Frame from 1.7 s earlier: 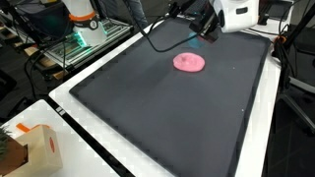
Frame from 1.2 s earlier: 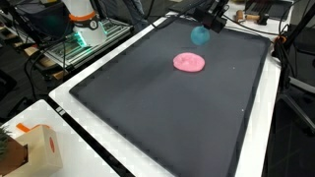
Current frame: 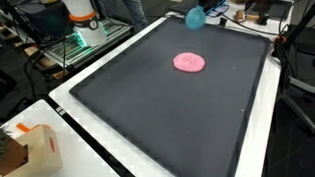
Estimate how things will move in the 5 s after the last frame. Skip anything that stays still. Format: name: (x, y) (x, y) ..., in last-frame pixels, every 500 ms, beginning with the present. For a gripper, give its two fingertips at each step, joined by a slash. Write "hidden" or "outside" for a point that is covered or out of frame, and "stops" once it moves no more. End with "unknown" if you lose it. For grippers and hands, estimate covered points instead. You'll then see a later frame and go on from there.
teal scoop: (196, 17) (196, 17) (195, 17) (194, 16) (192, 16) (189, 23) (188, 34) (190, 45) (193, 50) (193, 51) (193, 52)
gripper: (202, 3)/outside (203, 3)/outside (203, 3)/outside (201, 3)/outside (198, 10)/outside (195, 24)/(197, 11) (192, 37)/(195, 24) (196, 49)/(198, 37) (198, 54)/(201, 43) (198, 58)/(200, 46) (198, 59)/(200, 48)

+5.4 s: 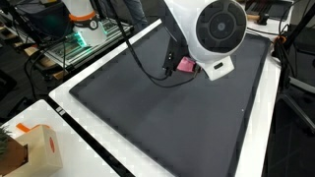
teal scoop: (193, 54) (193, 54) (194, 54) (194, 54) (194, 54) (198, 46) (202, 38) (206, 33) (206, 35) (205, 37) (203, 47)
gripper: (196, 61)/(199, 50) (195, 64)/(199, 53) (195, 64)/(199, 53) (195, 63)/(200, 52) (196, 60)/(201, 50) (201, 53)/(205, 42) (209, 35)/(212, 24) (215, 24)/(218, 14) (216, 23)/(218, 15) (216, 25)/(218, 17) (215, 31)/(218, 28)

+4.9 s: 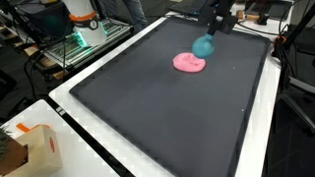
teal scoop: (204, 46) (195, 56) (187, 63) (181, 63) (174, 63) (171, 64) (174, 66) (176, 67) (178, 68) (180, 65) (187, 55)
gripper: (216, 30)/(218, 26) (208, 37)/(212, 39) (197, 46)/(202, 50) (184, 47)/(190, 52) (182, 48)/(187, 52) (184, 50)/(189, 53) (187, 51)/(192, 54) (187, 53)/(191, 56) (189, 55)/(193, 56) (192, 52)/(195, 52) (197, 42)/(201, 40)

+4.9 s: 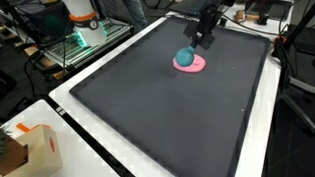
teal scoop: (186, 56) (193, 46) (199, 37) (202, 31) (198, 27) (196, 26) (194, 30) (192, 33) (192, 34) (192, 36) hidden
gripper: (196, 44)/(201, 42) (202, 34)/(207, 28) (207, 29)/(212, 20) (206, 26)/(211, 14) (201, 25)/(207, 13) (200, 29)/(206, 16) (197, 33)/(201, 21) (196, 35)/(200, 23) (196, 37)/(200, 24) (200, 40)/(204, 28) (203, 47)/(207, 35)

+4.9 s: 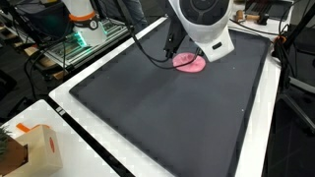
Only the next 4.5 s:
teal scoop: hidden hidden hidden (203, 42) (205, 40) (207, 39) (204, 39) (202, 36) stops
gripper: (203, 46)/(207, 34) (203, 48)/(207, 37) (202, 48)/(206, 37) (205, 45)/(209, 34) (206, 40)/(212, 28) (209, 35)/(214, 24) (208, 31)/(214, 21) (207, 26)/(213, 17) (207, 22)/(214, 14) (208, 23)/(214, 14)

